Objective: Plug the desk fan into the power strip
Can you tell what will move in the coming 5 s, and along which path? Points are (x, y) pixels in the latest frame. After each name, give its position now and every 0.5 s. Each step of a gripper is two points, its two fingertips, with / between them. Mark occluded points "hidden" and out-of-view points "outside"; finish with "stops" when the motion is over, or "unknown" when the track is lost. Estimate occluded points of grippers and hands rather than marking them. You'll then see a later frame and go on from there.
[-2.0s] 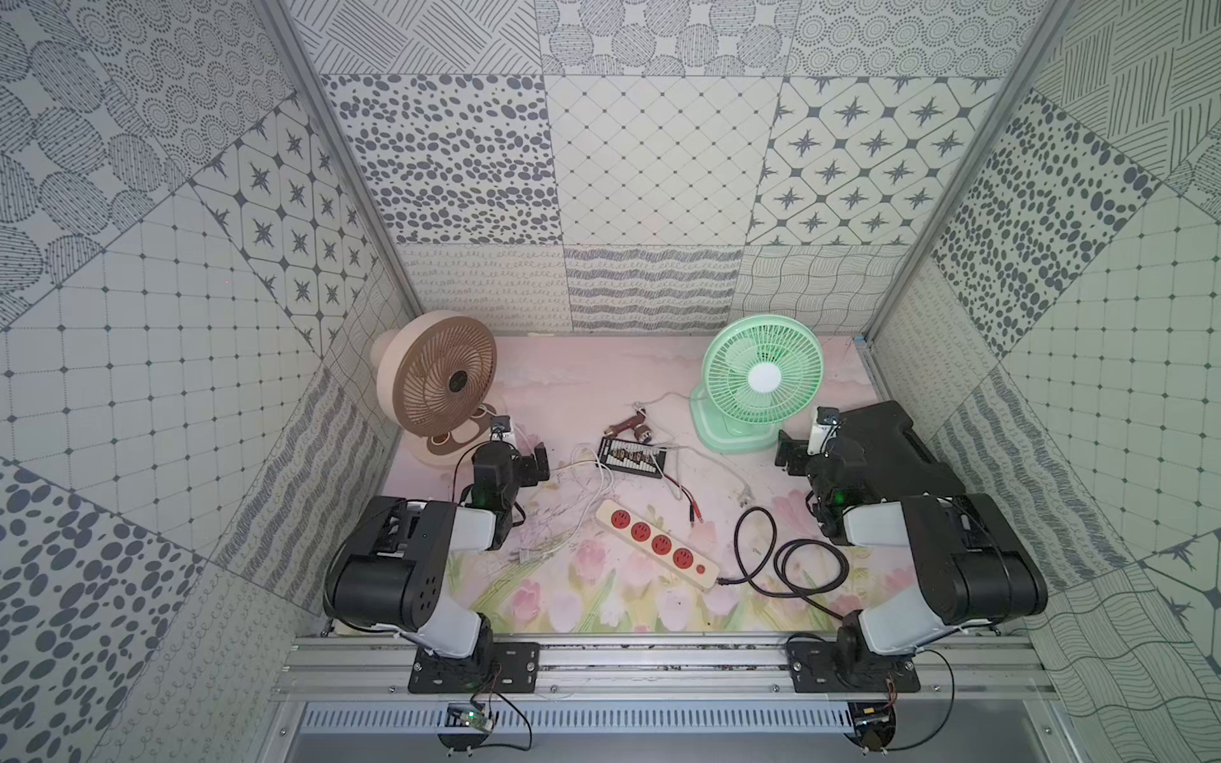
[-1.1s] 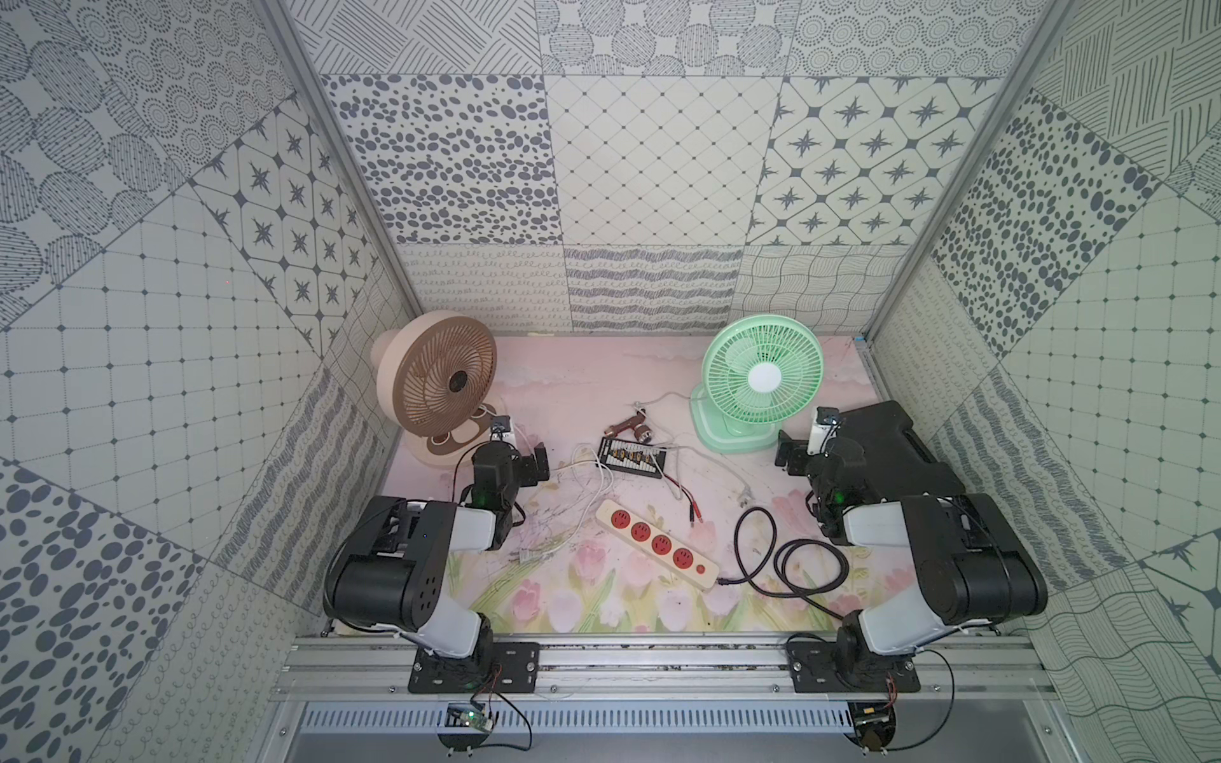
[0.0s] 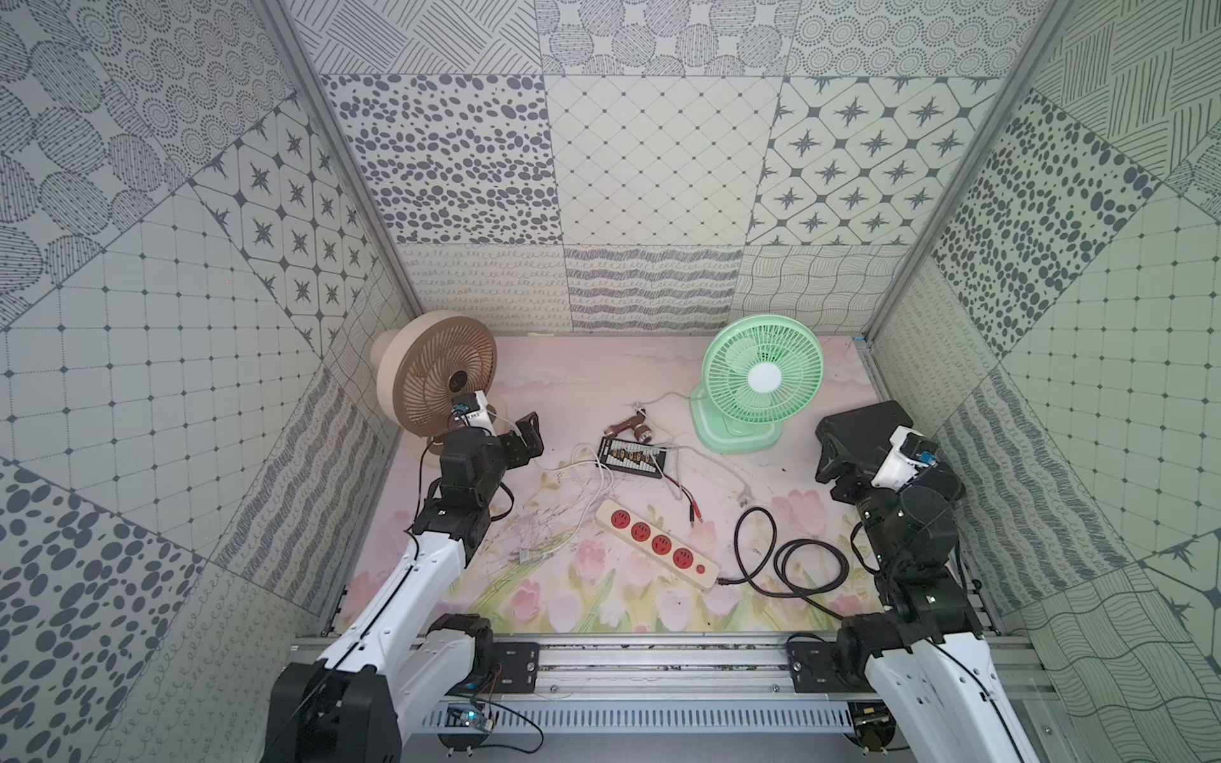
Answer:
black connector board with wires: (632, 458) (632, 458) (632, 458) (632, 458) (632, 458) (632, 457) (634, 446) (637, 402) (635, 383) stops
green fan's white plug: (746, 496) (746, 496) (746, 496) hidden hidden hidden (744, 495) (730, 488) (714, 473) stops
robot's left gripper: (487, 428)/(530, 416) (511, 451)/(547, 437) (544, 489)/(569, 468) (584, 493)/(610, 477) (613, 496)/(637, 482) (633, 488)/(661, 470) (645, 460)/(673, 442) (648, 405)/(676, 390) (641, 387)/(672, 372) (600, 444)/(637, 429) (555, 518)/(589, 504)
robot's right gripper: (825, 436)/(873, 449) (804, 459)/(836, 469) (768, 490)/(789, 496) (701, 548)/(725, 540) (683, 541)/(714, 528) (695, 526)/(727, 517) (702, 527)/(732, 519) (713, 536)/(743, 531) (710, 541)/(744, 536) (700, 531)/(736, 525) (676, 550)/(708, 533)

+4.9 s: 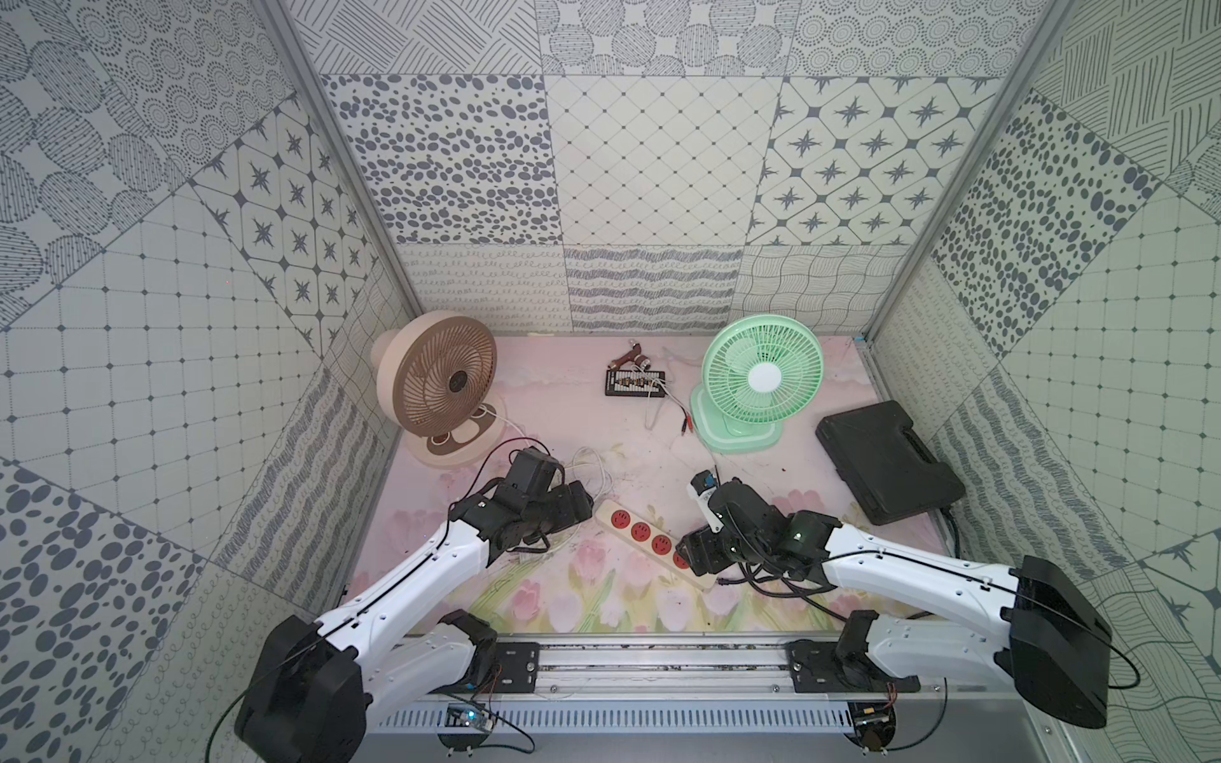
beige fan's white plug: hidden hidden hidden (576, 511) (576, 510) (578, 491) (580, 476) (582, 483) (588, 490) stops
robot's left gripper: (557, 512)/(593, 496) (556, 525)/(580, 517) (572, 515)/(596, 511) (577, 507)/(588, 506) (579, 497)/(580, 497) (575, 463)/(576, 463) (577, 450)/(578, 450) (584, 458)/(585, 458) stops
robot's right gripper: (678, 549)/(710, 532) (674, 547)/(705, 530) (683, 548)/(714, 533) (682, 549)/(716, 534) (679, 546)/(719, 530) (676, 541)/(715, 530) (646, 528)/(679, 514) (593, 516)/(626, 498) (579, 509)/(600, 499) (580, 518)/(595, 512) (585, 519)/(594, 516)

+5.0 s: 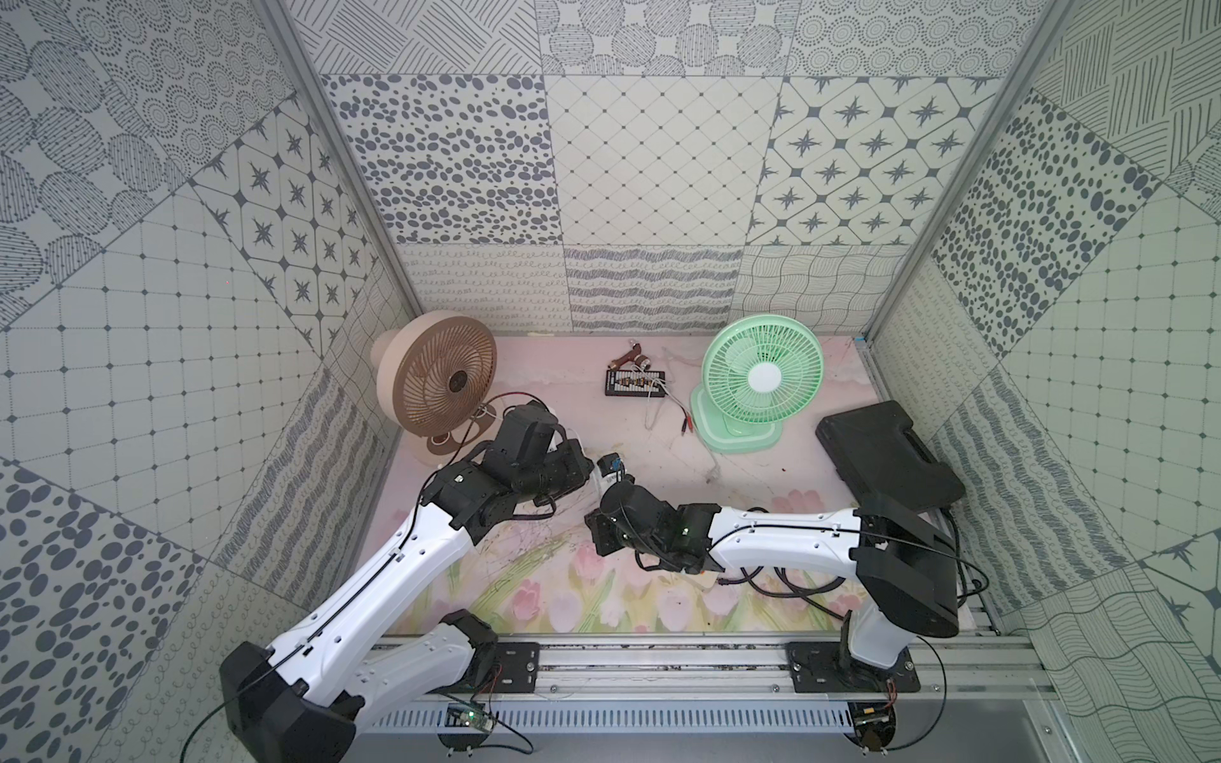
beige fan's white plug: (591, 494) (610, 490) (628, 481) (632, 477) (645, 468) (649, 465) (645, 479) (640, 486) stops
robot's left gripper: (592, 461)/(593, 460) (576, 469)/(608, 452) (568, 506)/(607, 487) (584, 542)/(614, 517) (608, 516)/(633, 490) (613, 478)/(637, 454) (585, 467)/(614, 448) (561, 486)/(596, 472) stops
robot's right gripper: (585, 519)/(594, 516) (600, 509)/(608, 506) (630, 482)/(637, 479) (628, 486)/(634, 481) (642, 473)/(648, 470) (648, 470)/(654, 468) (645, 485)/(652, 481) (638, 489)/(644, 485) stops

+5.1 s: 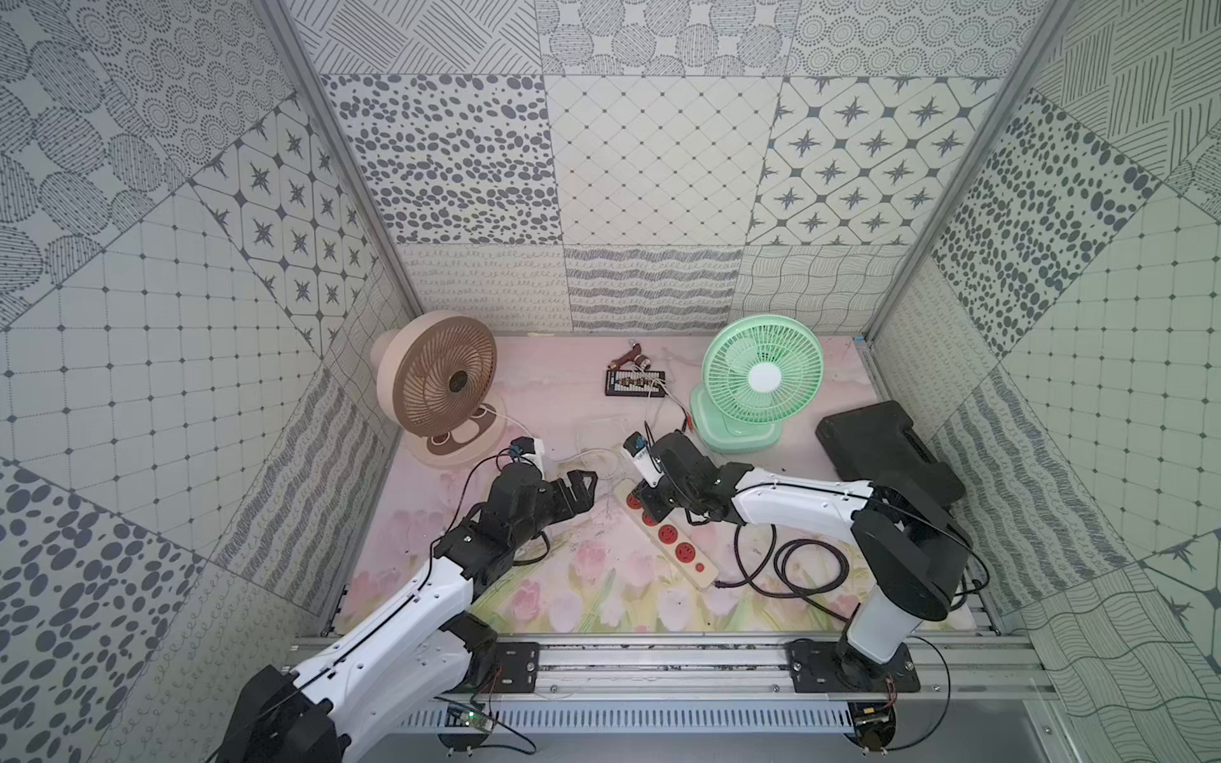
cream power strip with red sockets: (666, 534) (666, 534) (666, 534) (666, 534) (666, 534) (666, 534) (666, 534) (656, 527) (639, 516) (628, 508) (626, 504)
beige fan's white plug: (637, 494) (637, 496) (637, 496) (637, 496) (639, 496) (639, 496) (639, 496) (632, 488) (620, 474) (613, 466) (609, 464)
robot's right gripper: (634, 495)/(640, 489) (633, 499)/(639, 493) (633, 498)/(639, 493) (633, 498)/(639, 493) (637, 513)/(655, 500) (656, 540)/(689, 514) (661, 563)/(691, 540) (667, 557)/(686, 543) (643, 541)/(664, 529) (625, 524)/(648, 513) (629, 508)/(671, 489)

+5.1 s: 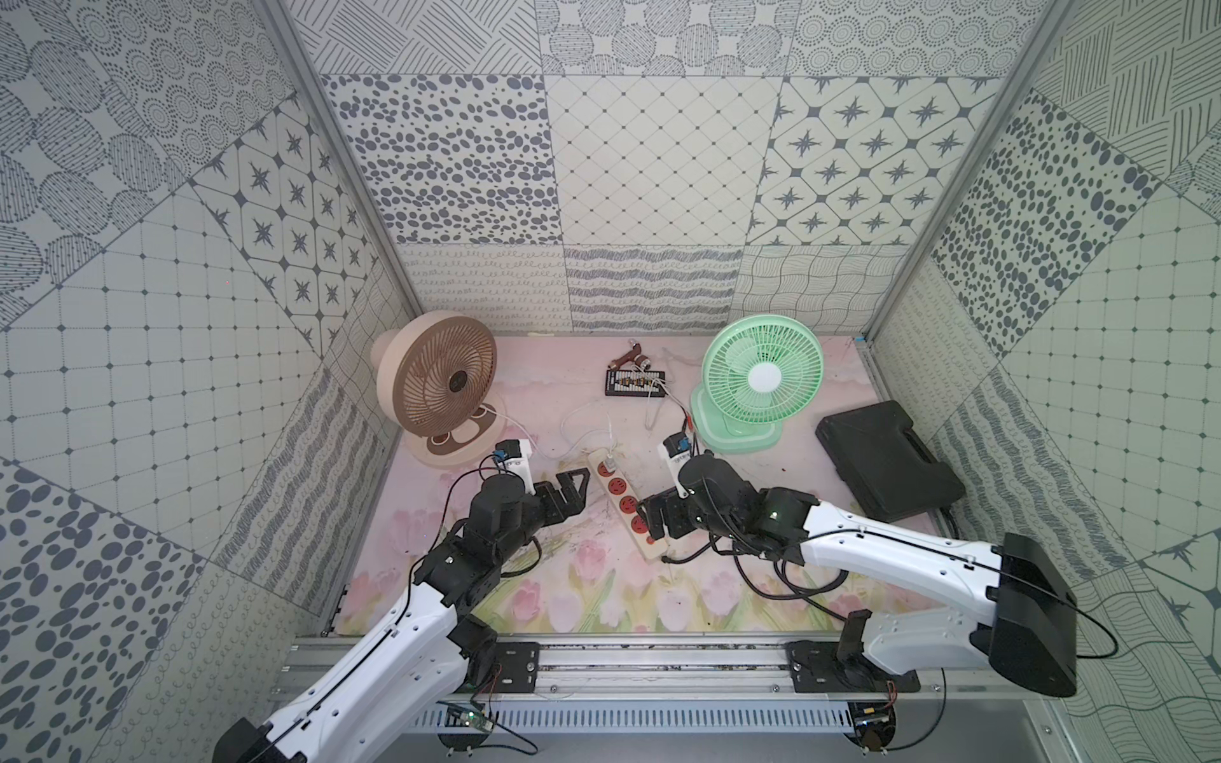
green desk fan: (757, 383) (757, 383) (757, 383) (756, 381) (753, 380) (752, 380) (756, 380) (756, 379) (757, 371) (759, 361) (759, 357)
robot's right gripper: (637, 505)/(679, 487) (717, 474)/(757, 473) (715, 473)/(751, 479) (702, 467)/(731, 468) (697, 459)/(718, 459) (705, 462)/(731, 462) (718, 449)/(728, 447) (732, 423)/(742, 422) (737, 420)/(747, 419) (736, 404)/(745, 403) (738, 404)/(756, 404)

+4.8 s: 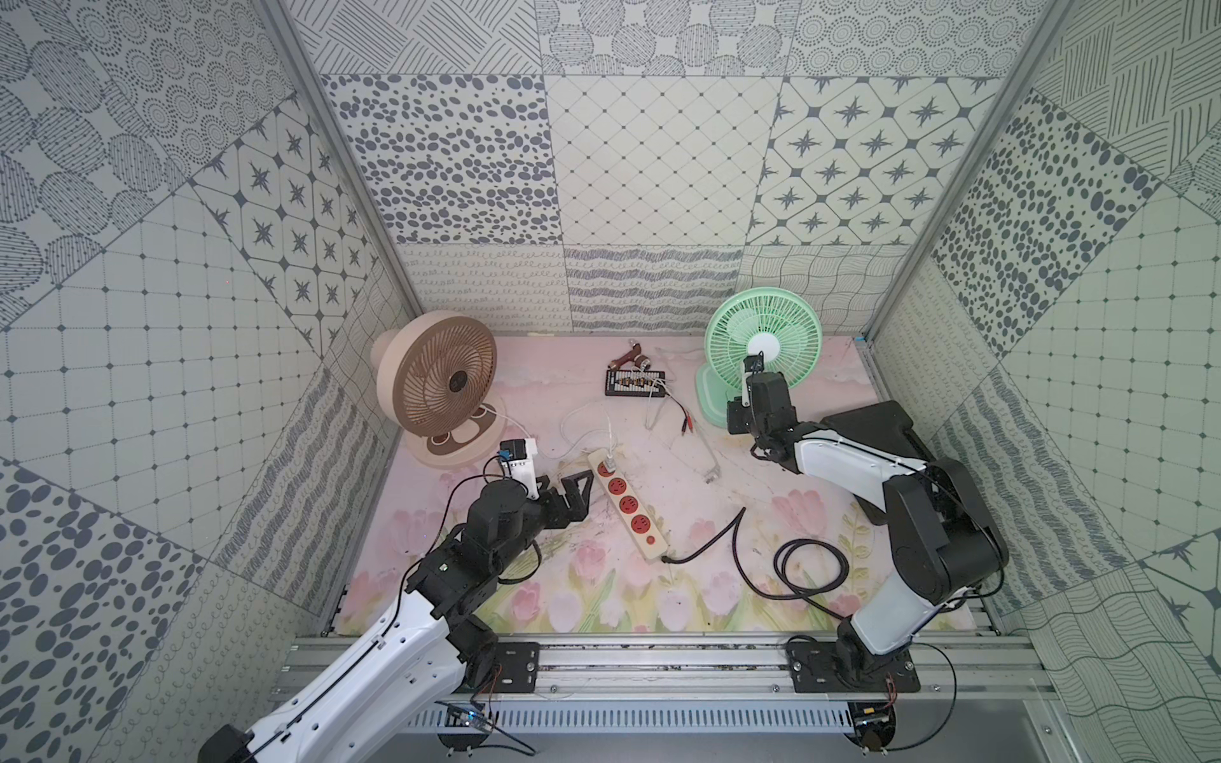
green fan's white plug: (714, 473) (714, 473) hidden hidden hidden (699, 473) (689, 470) (684, 470) (684, 471) (682, 463) (673, 441)
robot's left gripper: (548, 475)/(589, 471) (546, 475)/(586, 471) (541, 477)/(580, 473) (541, 478)/(580, 473) (542, 477)/(581, 474) (552, 480)/(591, 476) (582, 468)/(618, 466) (637, 442)/(666, 435) (674, 435)/(696, 428) (676, 425)/(684, 423) (679, 420)/(681, 419)
robot's right gripper: (737, 401)/(747, 401) (731, 420)/(760, 420) (712, 463)/(740, 464) (702, 468)/(725, 470) (705, 471)/(715, 472) (694, 468)/(703, 468) (682, 468)/(690, 467) (679, 474)/(687, 471) (680, 474)/(688, 471) (682, 482)/(690, 479) (672, 491)/(698, 480)

